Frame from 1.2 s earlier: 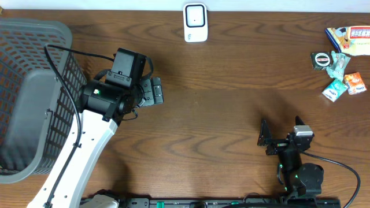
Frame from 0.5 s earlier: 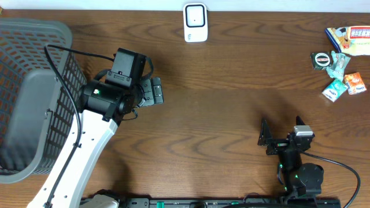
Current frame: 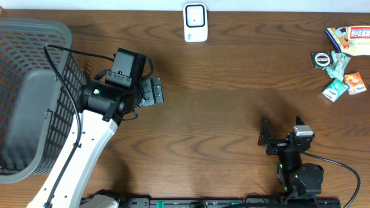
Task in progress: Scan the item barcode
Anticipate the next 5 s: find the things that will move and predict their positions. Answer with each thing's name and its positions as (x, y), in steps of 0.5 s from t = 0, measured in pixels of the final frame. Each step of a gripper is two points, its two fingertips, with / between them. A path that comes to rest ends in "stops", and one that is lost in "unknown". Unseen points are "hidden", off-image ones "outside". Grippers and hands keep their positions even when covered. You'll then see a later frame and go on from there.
robot's left gripper: (126, 93)/(157, 90) (126, 93)/(157, 90) (126, 93)/(157, 90) (123, 102)/(154, 99) (125, 114)/(155, 111) (125, 111)/(153, 112) (118, 114)/(146, 117) (115, 119)/(143, 121) (112, 121)/(140, 123) (107, 118)/(136, 120) (105, 117)/(134, 119)

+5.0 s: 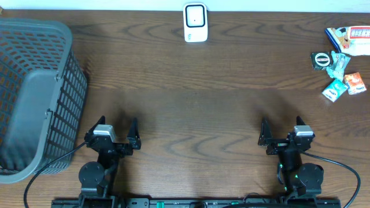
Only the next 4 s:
robot's left gripper: (105, 117)/(134, 119) (98, 118)/(127, 118) stops

